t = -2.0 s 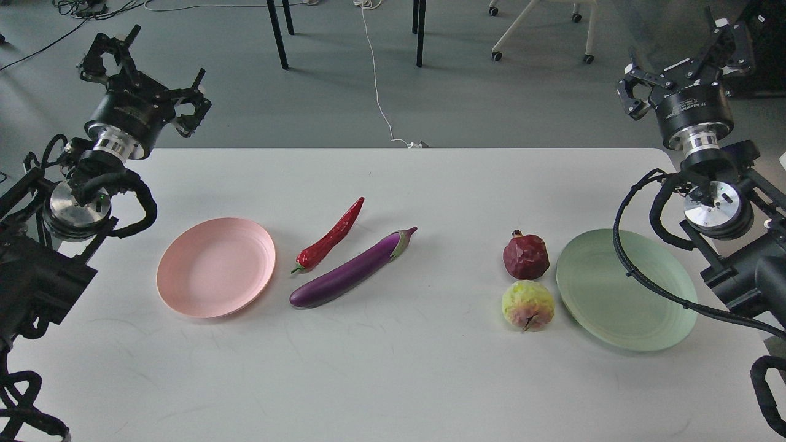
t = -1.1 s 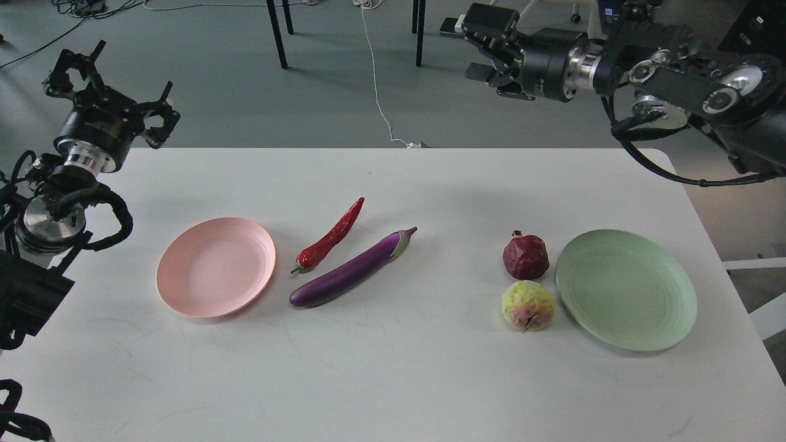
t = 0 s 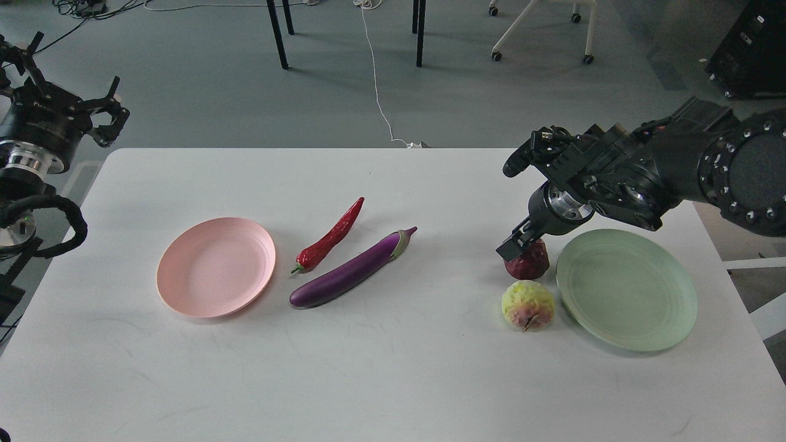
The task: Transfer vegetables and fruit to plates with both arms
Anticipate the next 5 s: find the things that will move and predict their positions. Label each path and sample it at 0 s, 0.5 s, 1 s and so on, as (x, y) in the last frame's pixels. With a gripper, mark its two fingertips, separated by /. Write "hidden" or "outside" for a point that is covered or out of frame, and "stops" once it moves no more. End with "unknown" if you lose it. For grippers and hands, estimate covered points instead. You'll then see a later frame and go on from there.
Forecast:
dark red pomegranate: (526, 255) (526, 255) (602, 238) (612, 256) stops
yellow-green fruit with pink blush: (528, 306) (528, 306) (528, 306) (528, 306) (528, 306) (528, 306) (533, 305) (572, 274) (620, 295) (617, 308) (610, 306)
robot's left gripper: (43, 37)/(113, 75) (42, 43)/(112, 81) (36, 37)/(107, 77) (32, 48)/(103, 87) (32, 48)/(102, 87) (25, 46)/(96, 86) (21, 50)/(92, 89) (14, 50)/(86, 89) (12, 49)/(84, 89) outside/(83, 51) (177, 25)/(188, 78)
robot's right gripper: (505, 254)/(535, 226) (519, 266)/(535, 253) (592, 237)/(612, 224) (598, 269)/(635, 245) (508, 252)/(537, 221) (486, 296)/(511, 263) (511, 320)/(527, 298) (566, 287)/(583, 264) (597, 306)/(626, 273) (531, 165)/(569, 153) (534, 29)/(549, 63)

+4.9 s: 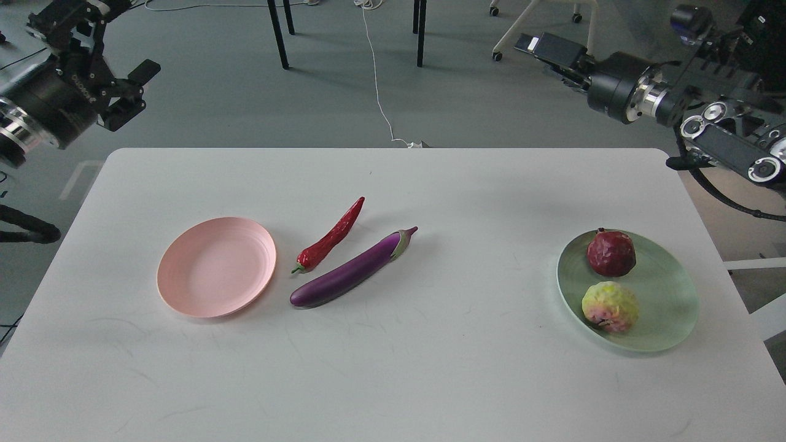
red chili pepper: (330, 238) (330, 238) (330, 238) (331, 238) (333, 232) (313, 208) (224, 245) (222, 260) stops
purple eggplant: (351, 270) (351, 270) (351, 270) (351, 270) (351, 270) (351, 270) (351, 270) (351, 270) (351, 269) (347, 265) (336, 237)
robot's left gripper: (147, 13)/(169, 71) (322, 144)/(293, 154) (348, 248)/(322, 224) (329, 253)/(317, 243) (331, 246)/(326, 242) (291, 204)/(285, 200) (221, 263)/(196, 245) (275, 226)/(244, 201) (393, 267)/(370, 236) (358, 267)/(353, 260) (367, 244)/(362, 238)
robot's right gripper: (523, 35)/(544, 64) (638, 41)/(602, 90) (655, 77)/(605, 119) (648, 78)/(598, 120) (640, 77)/(591, 119) (638, 72)/(588, 115) (625, 73)/(576, 116) (631, 77)/(581, 120) (645, 75)/(595, 118) (647, 70)/(597, 114) (652, 65)/(601, 109)

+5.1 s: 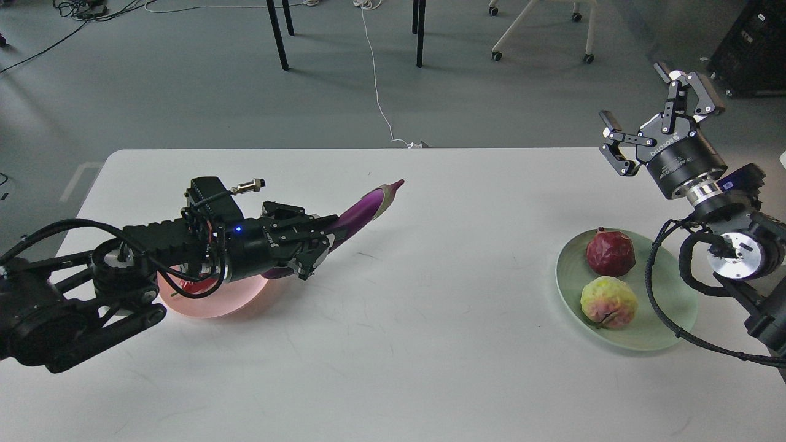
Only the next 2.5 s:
red chili pepper: (221, 264) (221, 264) (220, 264) (237, 271) stops
purple eggplant: (334, 232) (211, 226) (194, 254) (212, 266) (209, 264) (206, 263)
robot's left gripper: (351, 239)/(346, 233) (226, 226)/(217, 221) (214, 254)/(187, 241) (214, 175)/(177, 164) (181, 13)/(189, 61) (143, 19)/(198, 60)
robot's right gripper: (655, 64)/(604, 109) (657, 64)/(606, 109) (655, 64)/(604, 109) (659, 61)/(607, 106) (717, 19)/(658, 63) (671, 24)/(612, 64)

